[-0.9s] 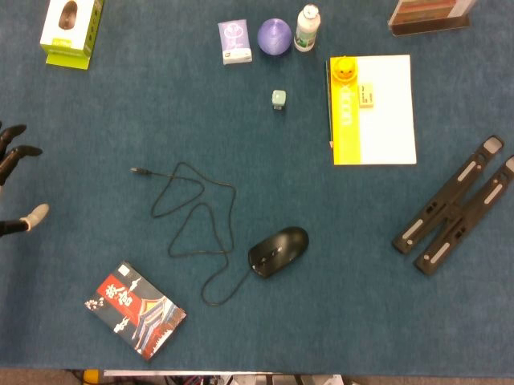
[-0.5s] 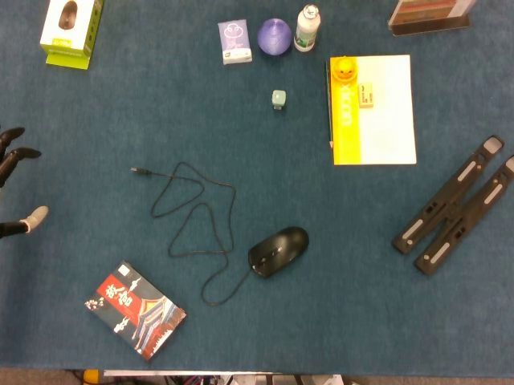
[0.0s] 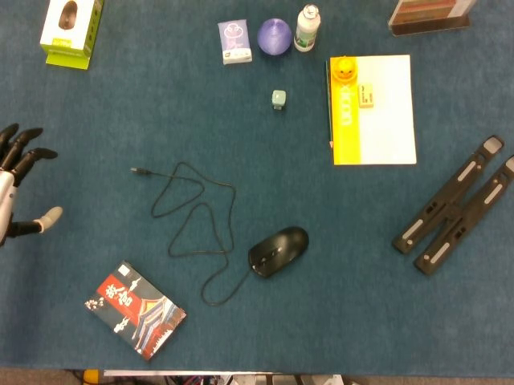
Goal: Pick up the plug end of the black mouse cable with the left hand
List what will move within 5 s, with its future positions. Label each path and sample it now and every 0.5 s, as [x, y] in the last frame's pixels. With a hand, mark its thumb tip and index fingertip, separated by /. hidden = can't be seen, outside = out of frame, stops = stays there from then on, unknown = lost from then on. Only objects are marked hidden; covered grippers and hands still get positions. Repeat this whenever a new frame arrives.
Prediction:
left robot hand: [61, 209]/[57, 156] [102, 207]/[106, 154] [134, 199]/[141, 151] [144, 189]/[153, 154] [139, 179]/[147, 156] [136, 176]/[145, 158] [136, 176]/[144, 162] [136, 176]/[141, 167] [137, 175]/[140, 168] [137, 171]/[138, 166] [135, 162]/[135, 156]

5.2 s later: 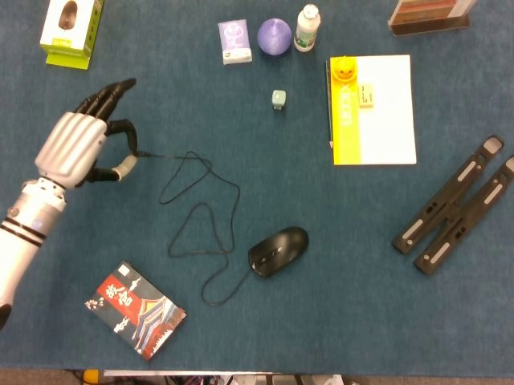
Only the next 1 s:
black mouse cable: [202, 209] [202, 213] [184, 226]
left robot hand: [135, 158]/[134, 152] [139, 159]/[137, 152] [112, 166]/[108, 158]

